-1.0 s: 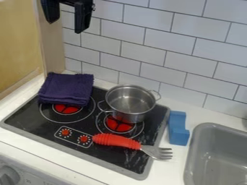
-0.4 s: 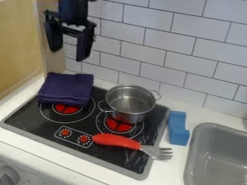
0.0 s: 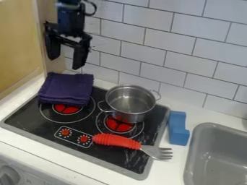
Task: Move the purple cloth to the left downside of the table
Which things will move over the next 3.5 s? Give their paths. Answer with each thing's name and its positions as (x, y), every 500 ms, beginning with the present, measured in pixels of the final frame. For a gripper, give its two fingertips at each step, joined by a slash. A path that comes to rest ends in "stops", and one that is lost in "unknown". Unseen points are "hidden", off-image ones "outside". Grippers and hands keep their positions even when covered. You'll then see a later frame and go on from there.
purple cloth: (66, 89) (66, 89) (66, 89) (66, 90) (62, 95) (54, 104) (37, 117) (30, 123)
black robot gripper: (54, 59)/(76, 68) (49, 73)/(72, 82) (56, 82)/(77, 91) (56, 84)/(76, 92) (51, 90)/(72, 98) (42, 99)/(64, 108) (25, 112)/(49, 122) (15, 119)/(41, 129)

